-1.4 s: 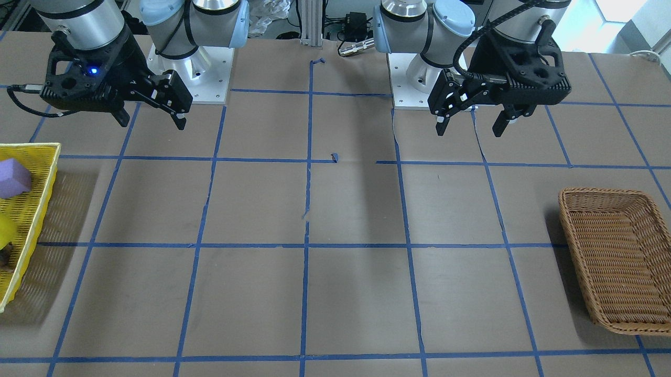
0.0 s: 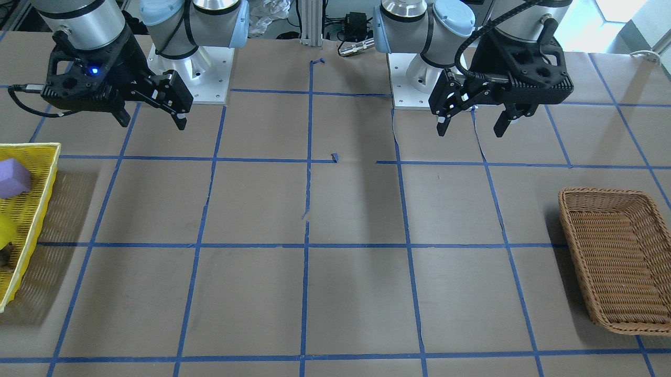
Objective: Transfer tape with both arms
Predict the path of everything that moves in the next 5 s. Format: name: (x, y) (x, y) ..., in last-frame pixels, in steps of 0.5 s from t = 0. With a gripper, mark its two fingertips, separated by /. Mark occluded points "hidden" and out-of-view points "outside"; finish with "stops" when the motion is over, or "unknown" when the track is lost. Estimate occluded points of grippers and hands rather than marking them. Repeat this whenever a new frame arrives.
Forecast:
robot's right gripper: (180, 125)/(130, 122) (180, 125)/(130, 122) (180, 126)/(129, 123) (181, 126)/(130, 123) (181, 127)/(130, 123) (132, 148)/(77, 138) (54, 178)/outside outside outside outside outside

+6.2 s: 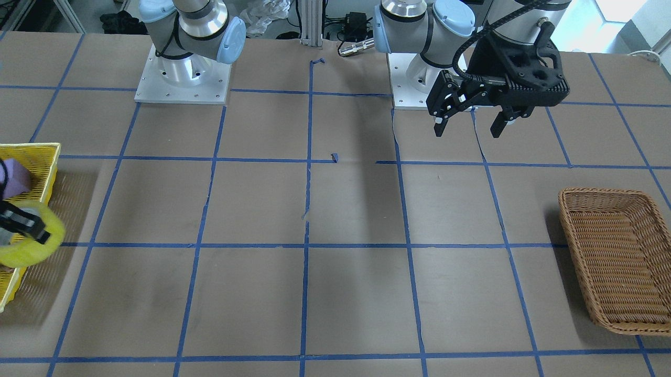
yellow tape roll: (31, 235) (135, 258) (239, 281) (280, 287) (305, 288) stops
robot's left gripper: (490, 134)/(439, 134) (490, 134)/(439, 133) (491, 134)/(440, 133) (491, 134)/(440, 133) (492, 134)/(440, 133) (491, 134)/(440, 133) (491, 136)/(440, 135) (462, 182)/(412, 182) (389, 251)/(341, 251) (354, 275)/(311, 274) (342, 279)/(308, 277)
robot's right gripper: (40, 235)/(31, 232) (196, 274)/(188, 268) (275, 295)/(269, 288) (304, 299)/(298, 292) (320, 299)/(313, 291) (319, 306)/(293, 280) (213, 292)/(175, 264) (127, 197)/(83, 178) (142, 162)/(97, 146) (175, 156)/(126, 147) (183, 147)/(131, 149)

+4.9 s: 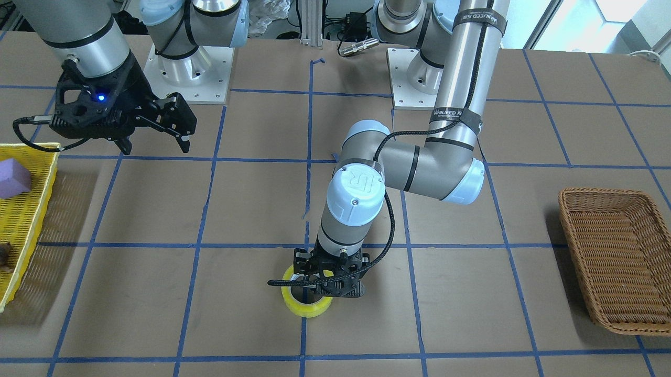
yellow tape roll: (308, 288) (308, 288) (367, 277) (433, 264) (498, 252) (564, 244) (631, 237) (628, 248) (623, 252) (617, 255) (614, 257)
robot's left gripper: (343, 278)/(308, 276) (336, 282)/(313, 280) (332, 282)/(322, 282) (402, 271)/(391, 271) (528, 254)/(517, 252) (626, 237)/(615, 235) (662, 242)/(652, 239) (655, 254)/(646, 251) (651, 261)/(632, 255) (647, 269)/(605, 256) (566, 238)/(518, 231)
robot's right gripper: (184, 148)/(131, 149) (183, 144)/(129, 146) (179, 142)/(125, 142) (178, 139)/(124, 140) (178, 139)/(125, 140) (178, 140)/(125, 143) (179, 141)/(125, 143) (179, 140)/(126, 143) (181, 140)/(127, 143) (175, 141)/(122, 142) (171, 141)/(117, 141)

